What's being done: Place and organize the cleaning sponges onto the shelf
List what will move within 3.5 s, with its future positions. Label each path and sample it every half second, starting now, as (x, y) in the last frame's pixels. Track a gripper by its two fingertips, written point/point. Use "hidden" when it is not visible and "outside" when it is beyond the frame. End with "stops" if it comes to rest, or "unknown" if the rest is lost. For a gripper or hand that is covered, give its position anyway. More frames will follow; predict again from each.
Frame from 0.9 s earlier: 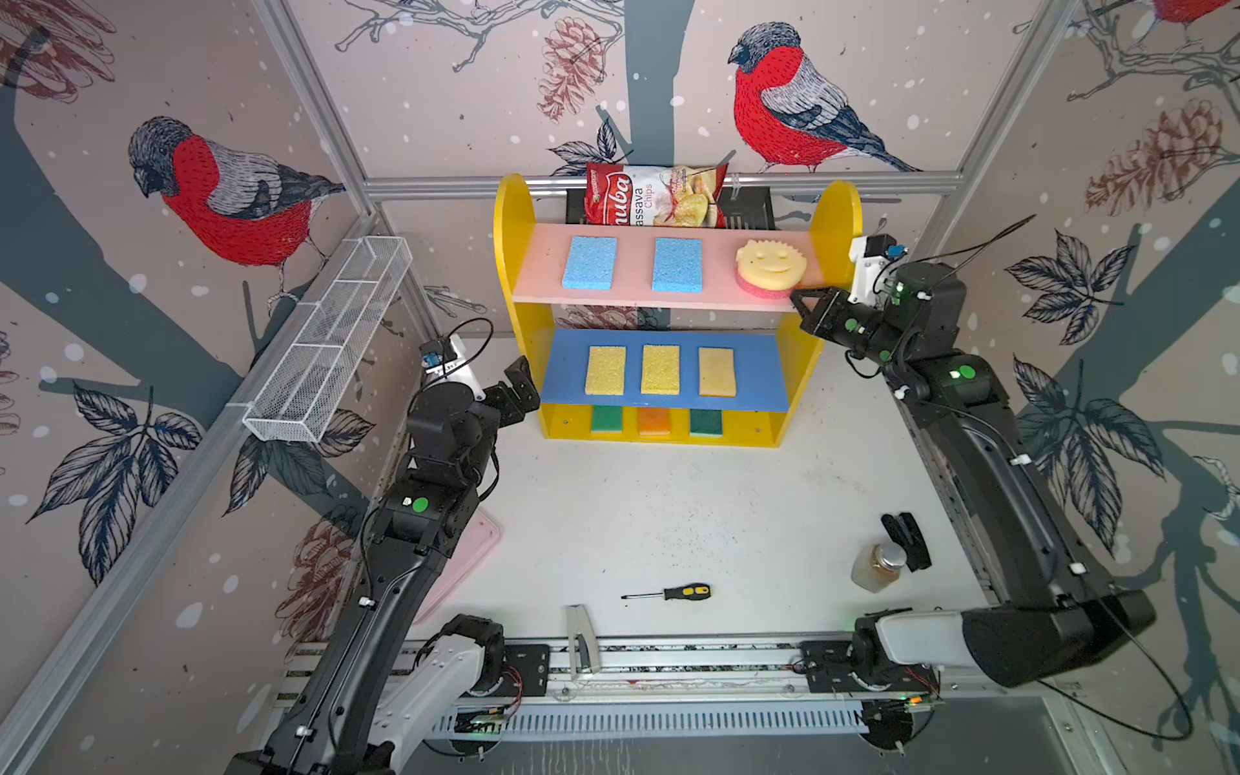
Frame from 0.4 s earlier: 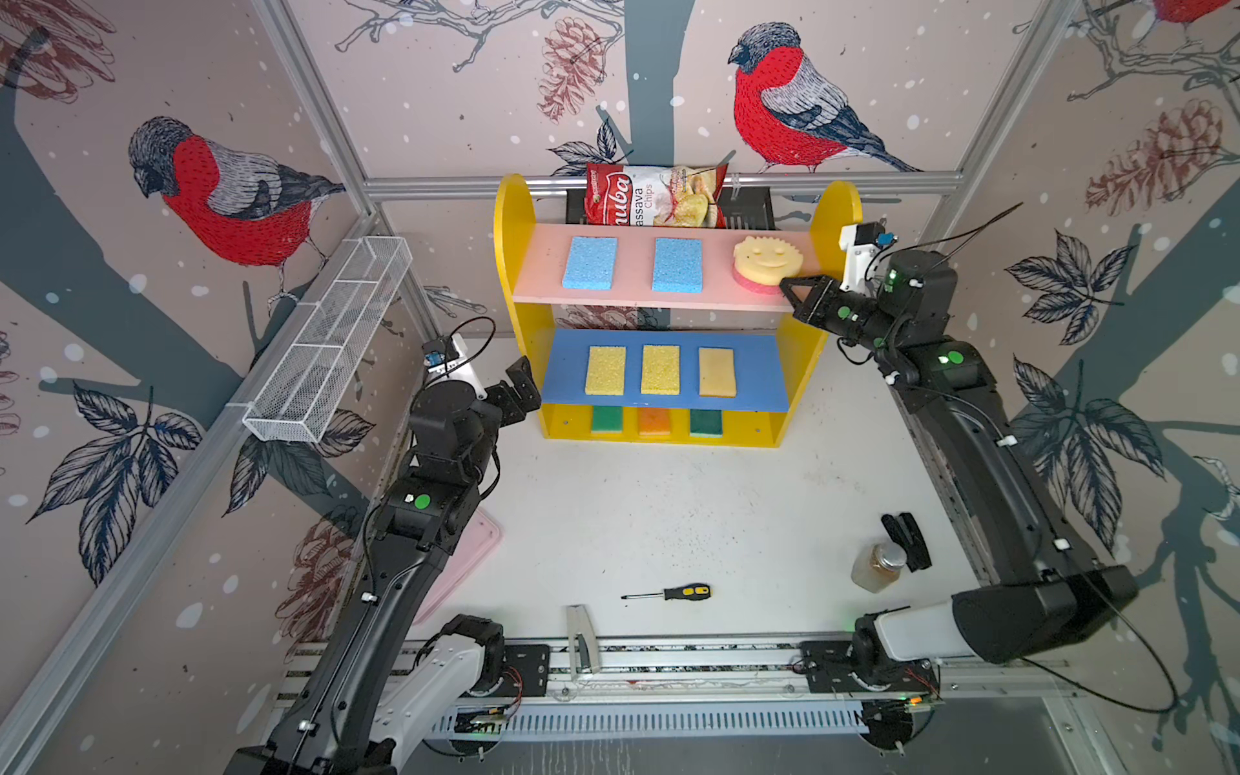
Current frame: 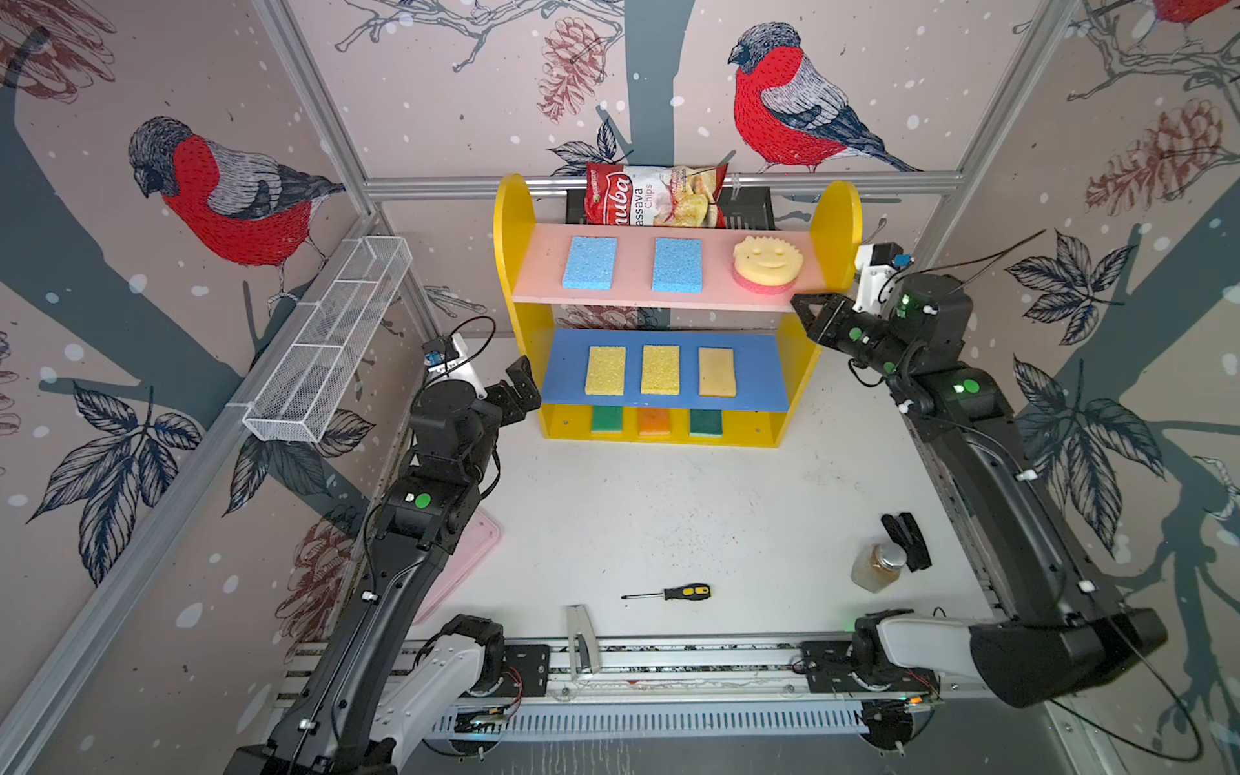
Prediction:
robot's left gripper: (472, 377)/(524, 360) (465, 398)/(520, 384) (487, 417)/(538, 409) (466, 440)/(516, 430) (464, 460)/(512, 449) (469, 446)/(517, 437) stops
robot's right gripper: (794, 298)/(800, 301) (799, 362)/(847, 373) (799, 387)/(848, 397) (799, 400)/(845, 407) (835, 429)/(882, 447) stops

